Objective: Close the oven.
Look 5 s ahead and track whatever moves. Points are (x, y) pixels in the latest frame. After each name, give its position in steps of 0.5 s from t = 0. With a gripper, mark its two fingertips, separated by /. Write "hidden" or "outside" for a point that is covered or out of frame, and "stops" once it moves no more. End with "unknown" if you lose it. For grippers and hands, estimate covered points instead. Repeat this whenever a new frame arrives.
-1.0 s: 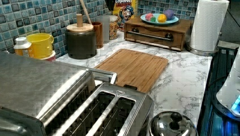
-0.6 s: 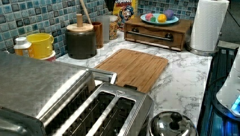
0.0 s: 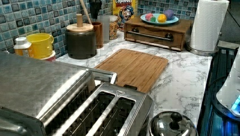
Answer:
toaster oven door with metal handle: (86, 77) (86, 77) (86, 77) (86, 77) (86, 77) (86, 77) (86, 77) (86, 77) (86, 77) (82, 74) (81, 74)
black robot gripper: (93, 18)/(96, 19) (93, 39)/(96, 40) (96, 62)/(98, 63) (93, 65)/(96, 65) (91, 67)/(93, 68) (89, 71)/(92, 72) (88, 72)/(91, 73) (84, 66)/(87, 67) (85, 69)/(88, 69) (81, 64)/(84, 65) (65, 60)/(69, 61)

